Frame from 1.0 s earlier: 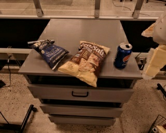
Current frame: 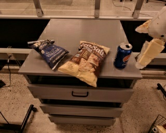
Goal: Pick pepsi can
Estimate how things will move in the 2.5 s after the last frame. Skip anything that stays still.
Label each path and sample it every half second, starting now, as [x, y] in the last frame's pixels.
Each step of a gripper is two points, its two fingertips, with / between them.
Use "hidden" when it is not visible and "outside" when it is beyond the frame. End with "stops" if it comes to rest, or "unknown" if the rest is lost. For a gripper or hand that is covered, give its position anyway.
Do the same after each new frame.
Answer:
blue Pepsi can: [123, 56] [123, 56] [123, 56] [122, 55] [122, 55] [127, 48]
robot gripper: [136, 30]/[138, 67] [133, 30]/[134, 63] [129, 33]/[129, 62] [124, 42]/[123, 59] [121, 45]/[120, 57] [126, 39]/[125, 51]

